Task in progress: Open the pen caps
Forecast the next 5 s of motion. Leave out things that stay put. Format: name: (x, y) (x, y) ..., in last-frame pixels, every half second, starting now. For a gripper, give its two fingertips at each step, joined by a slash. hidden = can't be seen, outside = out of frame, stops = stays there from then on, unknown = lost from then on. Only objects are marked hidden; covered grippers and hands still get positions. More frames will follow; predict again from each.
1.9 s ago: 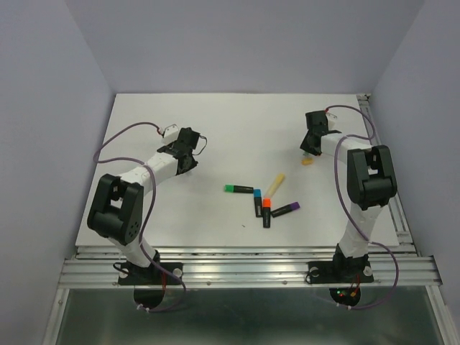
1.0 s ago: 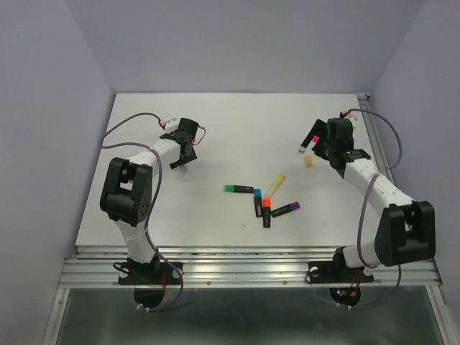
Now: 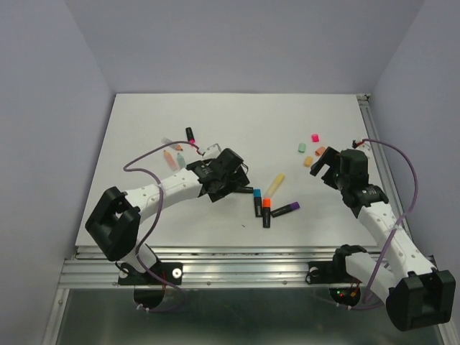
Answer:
black highlighter with green tip: (241, 189) (241, 189) (241, 189) (242, 190) (242, 190) (257, 178) (270, 192) hidden hidden hidden hidden
bright green cap: hidden hidden (229, 188) hidden hidden (254, 167) (271, 182) hidden hidden hidden hidden
robot's left gripper: (223, 194)/(244, 183) (234, 201)/(250, 184) (237, 199)/(247, 182) (234, 199)/(240, 186) (237, 192)/(241, 186) (251, 178)/(258, 177) (264, 190)/(271, 193) (268, 188)/(275, 190) (269, 187)/(276, 189) (271, 185)/(279, 187) (271, 183)/(279, 184)
robot's right gripper: (313, 166)/(335, 178) (314, 167)/(335, 179) (313, 167)/(334, 179) (313, 167)/(334, 179) (311, 167)/(332, 179) (288, 170)/(305, 173) (280, 166)/(293, 166) (262, 170)/(276, 170) (262, 172)/(270, 172) (265, 170)/(268, 170) (266, 168)/(269, 168)

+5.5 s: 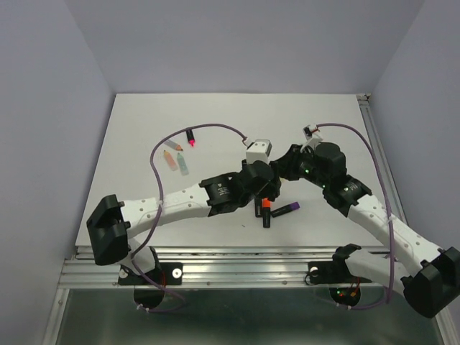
black highlighter with green tip: hidden (270, 190) (267, 188) (267, 185) (267, 186) (266, 186) (267, 185) (265, 184) (247, 212) (226, 186) hidden
bright green cap: hidden (272, 178) (269, 176) (269, 174) (268, 175) (267, 176) (268, 175) (265, 173) (272, 121) (287, 126) hidden
robot's left gripper: (264, 180)/(280, 182) (255, 177)/(275, 183) (268, 184)/(282, 192) (274, 187)/(282, 193) (277, 192)/(280, 194) (275, 191)/(278, 193) (278, 190)/(281, 192) (279, 187)/(281, 189) (253, 221)/(255, 222) (242, 205)/(245, 205) (210, 180)/(213, 178)
robot's right gripper: (267, 166)/(270, 166) (262, 168)/(265, 167) (258, 166)/(260, 166) (259, 162)/(261, 162) (257, 164)/(258, 163) (256, 169)/(258, 165) (256, 170)/(259, 167) (257, 165)/(258, 164) (254, 117)/(256, 117) (281, 108)/(284, 109) (300, 150)/(304, 151)

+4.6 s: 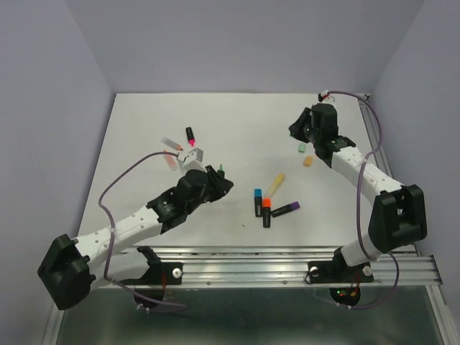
black highlighter with green tip: (221, 174) hidden hidden hidden hidden (206, 178) stops
bright green cap: (291, 134) hidden hidden (304, 172) (304, 172) (304, 172) (304, 172) (304, 172) (304, 172) hidden hidden
robot's left gripper: (229, 185)/(232, 183) (206, 180)/(210, 179) (197, 178)/(213, 173) (201, 174)/(223, 167) (234, 202)/(257, 201) (240, 201)/(263, 202) (239, 203)/(262, 204) (241, 204)/(258, 205) (254, 206)/(259, 206) (260, 202)/(266, 203) (259, 202)/(266, 203)
robot's right gripper: (290, 126)/(294, 128) (301, 155)/(305, 156) (299, 161)/(311, 165) (294, 146)/(316, 155) (305, 163)/(328, 173) (305, 165)/(327, 175) (304, 165)/(327, 175) (304, 166)/(327, 175) (304, 166)/(326, 175) (269, 173)/(284, 177) (256, 179)/(270, 183)

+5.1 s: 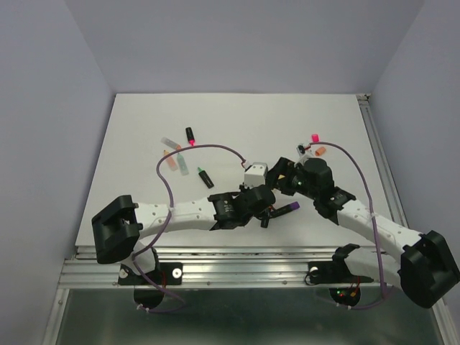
black highlighter with blue tip: hidden hidden hidden (266, 196) (263, 198) (261, 195) (260, 195) (260, 201) (267, 219) (255, 191) hidden
blue cap: hidden hidden hidden (267, 183) (264, 187) (262, 184) (261, 184) (263, 174) (279, 124) (290, 135) (302, 162)
robot's left gripper: (261, 202)/(268, 203) (263, 201)/(270, 202) (263, 201)/(270, 202) (258, 195)/(281, 199) (255, 193)/(273, 202) (267, 196)/(280, 207) (267, 192)/(272, 196) (266, 192)/(269, 194) (271, 222)/(273, 224) (259, 197)/(262, 197) (203, 181)/(207, 179)
robot's right gripper: (255, 180)/(268, 184) (258, 182)/(265, 185) (260, 185)/(263, 186) (260, 179)/(263, 180) (256, 182)/(257, 182) (254, 178)/(254, 177) (253, 178)/(253, 177) (251, 175)/(251, 174) (271, 118)/(274, 119) (288, 127)/(291, 129) (303, 156)/(307, 158)

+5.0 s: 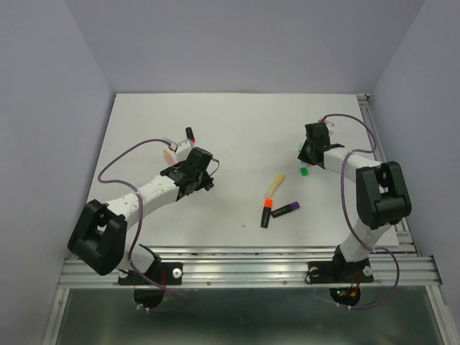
black highlighter with orange tip: (266, 216) (266, 216) (266, 216) (266, 216) (266, 216) (266, 216) (266, 216) (259, 216) (265, 201) stops
bright orange cap: (268, 203) (268, 203) (268, 203) (268, 203) (268, 203) hidden hidden hidden (270, 185) (271, 189) hidden
robot's left gripper: (203, 181)/(207, 179) (193, 184)/(197, 182) (191, 184)/(202, 179) (215, 184)/(238, 179) (254, 205)/(277, 211) (255, 210)/(275, 217) (260, 213)/(271, 219) (255, 215)/(261, 217) (258, 201)/(264, 203) (262, 202)/(269, 204) (264, 201)/(270, 203)
robot's right gripper: (303, 156)/(307, 158) (300, 155)/(310, 159) (304, 146)/(326, 155) (317, 160)/(339, 171) (314, 163)/(336, 174) (313, 164)/(335, 175) (313, 164)/(335, 175) (304, 167)/(325, 176) (276, 172)/(289, 179) (255, 184)/(270, 189) (256, 185)/(262, 187)

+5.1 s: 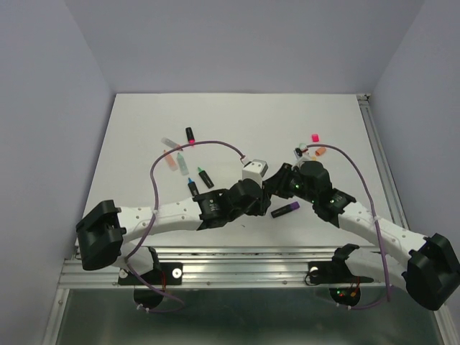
black highlighter with orange tip: (265, 201) (263, 200) (260, 199) (258, 201) (255, 201) (254, 207) (257, 216) hidden hidden (221, 184) (221, 184)
bright orange cap: hidden hidden (262, 187) (259, 189) (257, 190) hidden hidden hidden hidden (305, 159) (305, 159)
robot's left gripper: (263, 200)/(270, 202) (258, 201)/(273, 205) (259, 202)/(278, 211) (265, 201)/(276, 209) (269, 204)/(272, 206) (271, 230)/(273, 232) (249, 195)/(253, 194) (218, 184)/(222, 183) (211, 181)/(217, 180) (207, 182)/(218, 179) (246, 184)/(268, 188)
robot's right gripper: (258, 185)/(260, 186) (257, 182)/(259, 183) (250, 183)/(252, 182) (246, 185)/(247, 185) (245, 185)/(246, 184) (270, 117)/(272, 118) (292, 131)/(295, 133) (304, 159)/(307, 161) (301, 158)/(315, 163) (304, 147)/(326, 157) (312, 165)/(334, 177)

